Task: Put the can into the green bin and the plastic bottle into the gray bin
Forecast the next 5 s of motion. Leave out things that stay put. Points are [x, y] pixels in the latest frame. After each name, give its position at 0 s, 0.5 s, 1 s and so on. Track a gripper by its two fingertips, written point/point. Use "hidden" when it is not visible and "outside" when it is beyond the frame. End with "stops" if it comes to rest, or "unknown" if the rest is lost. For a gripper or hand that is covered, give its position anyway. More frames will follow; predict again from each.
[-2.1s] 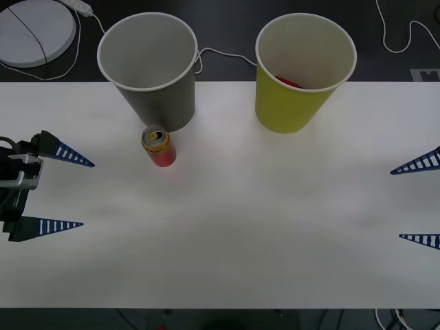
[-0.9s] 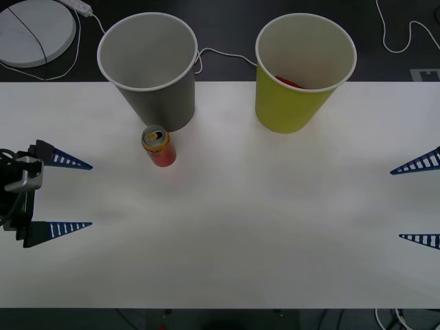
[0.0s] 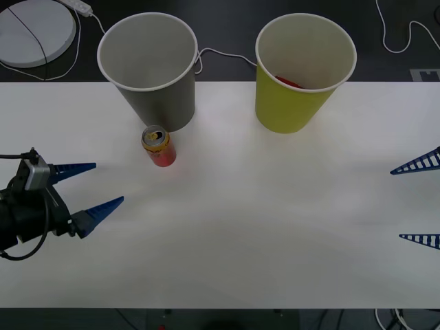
orange and red soda can: [159, 146] [159, 146] [159, 146] [159, 146] [159, 146] [159, 146] [159, 146] [159, 146] [154, 148] [142, 151] [128, 153]
robot's left gripper: [122, 199]/[97, 167] [131, 193]/[101, 164] [143, 188]/[111, 161] [151, 186]/[122, 158] [157, 178]/[130, 151] [166, 170]/[138, 144] [177, 159]/[151, 134] [184, 156]/[158, 130] [175, 148]/[168, 140] [164, 147]/[159, 141] [143, 158]/[138, 151]

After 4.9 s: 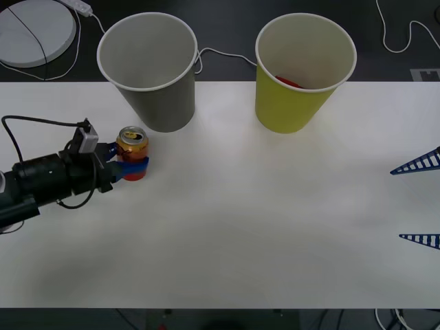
orange and red soda can: [133, 153] [98, 153] [70, 142] [93, 120] [131, 74] [200, 37] [265, 5] [307, 5] [308, 34] [294, 85] hidden
robot's left gripper: [148, 156]/[143, 149] [113, 159]/[110, 151] [89, 151]/[86, 141] [114, 133]/[111, 122] [150, 89]/[146, 80] [209, 40]/[202, 31] [283, 12]/[275, 5] [328, 9]/[318, 3] [328, 12]/[317, 4] [347, 18]/outside [306, 25]/outside

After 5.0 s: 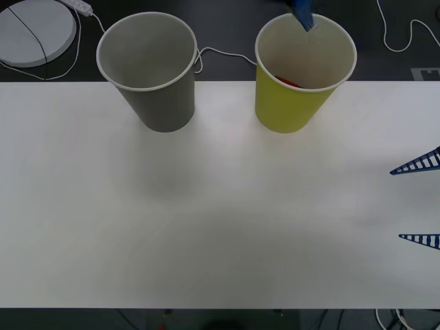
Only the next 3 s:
robot's left gripper: [306, 25]/outside [229, 41]/[207, 5] [161, 80]/[147, 37] [111, 121]/[106, 73] [87, 163]/[89, 111] [73, 194]/[82, 142] [65, 212]/[80, 158]

